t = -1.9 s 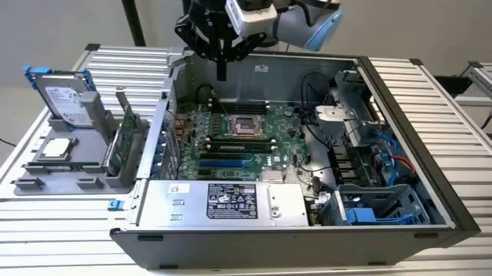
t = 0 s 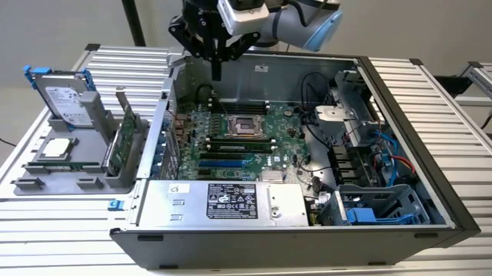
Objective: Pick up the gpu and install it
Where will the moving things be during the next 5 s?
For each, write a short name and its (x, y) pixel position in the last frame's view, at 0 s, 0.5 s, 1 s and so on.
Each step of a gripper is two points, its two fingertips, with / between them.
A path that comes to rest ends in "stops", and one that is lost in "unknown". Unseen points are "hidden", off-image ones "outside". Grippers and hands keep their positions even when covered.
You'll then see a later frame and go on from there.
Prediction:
black two-finger gripper: (214, 80)/(218, 80) (210, 80)/(215, 80) (207, 79)/(211, 79) (203, 79)/(208, 79) (200, 79)/(204, 79) (196, 79)/(201, 79) (193, 79)/(198, 79) (190, 79)/(194, 79) (187, 79)/(192, 79) (184, 79)/(189, 79) (181, 79)/(186, 79)

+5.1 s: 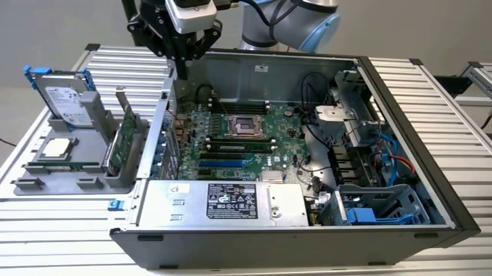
black two-finger gripper: (181, 79)/(185, 79) (178, 78)/(182, 78) (175, 78)/(179, 78) (171, 78)/(176, 78) (168, 78)/(173, 78) (165, 78)/(170, 78) (161, 78)/(166, 78) (158, 78)/(163, 78) (155, 78)/(160, 78) (151, 77)/(156, 77) (148, 77)/(152, 77)

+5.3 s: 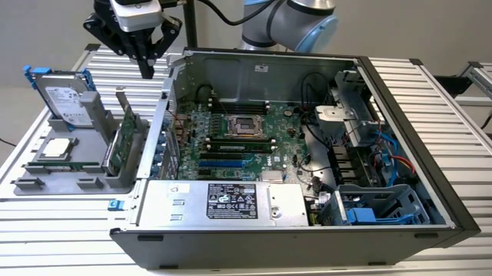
black two-finger gripper: (145, 77)/(150, 77) (143, 77)/(147, 77) (141, 77)/(145, 77) (138, 77)/(143, 77) (135, 77)/(140, 77) (133, 77)/(138, 77) (129, 77)/(133, 77) (125, 77)/(129, 77) (120, 77)/(125, 77) (116, 77)/(121, 77) (112, 77)/(117, 77)

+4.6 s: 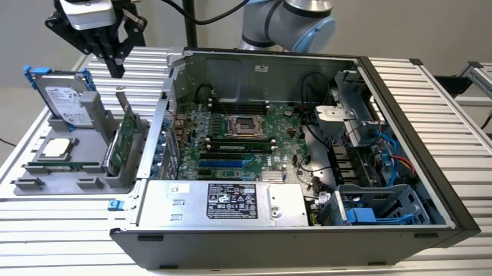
black two-finger gripper: (115, 77)/(120, 77) (111, 77)/(116, 77) (107, 77)/(112, 77) (104, 77)/(108, 77) (100, 77)/(104, 77) (96, 77)/(100, 77) (92, 77)/(97, 77) (89, 77)/(93, 77) (86, 77)/(90, 77) stops

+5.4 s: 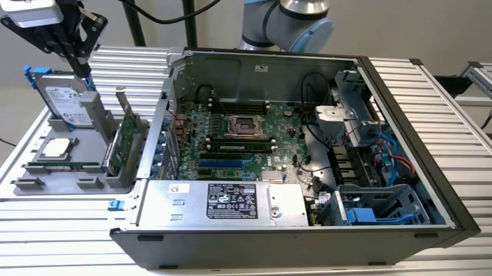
black two-finger gripper: (81, 77)/(86, 77) (81, 78)/(86, 78) (81, 78)/(86, 78) (82, 79)/(86, 79) (82, 81)/(87, 81) (83, 81)/(87, 81) (83, 82)/(88, 82) (84, 83)/(89, 83) stops

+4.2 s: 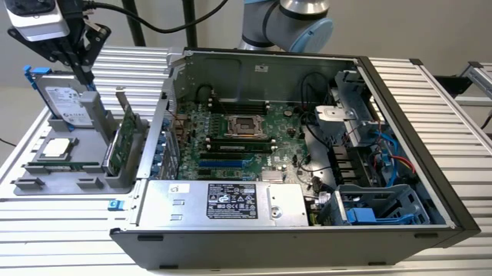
black two-finger gripper: (85, 84)/(89, 84) (85, 85)/(90, 85) (85, 86)/(90, 86) (86, 87)/(90, 87) (86, 88)/(91, 88) (86, 89)/(91, 89) (87, 90)/(91, 90) stops

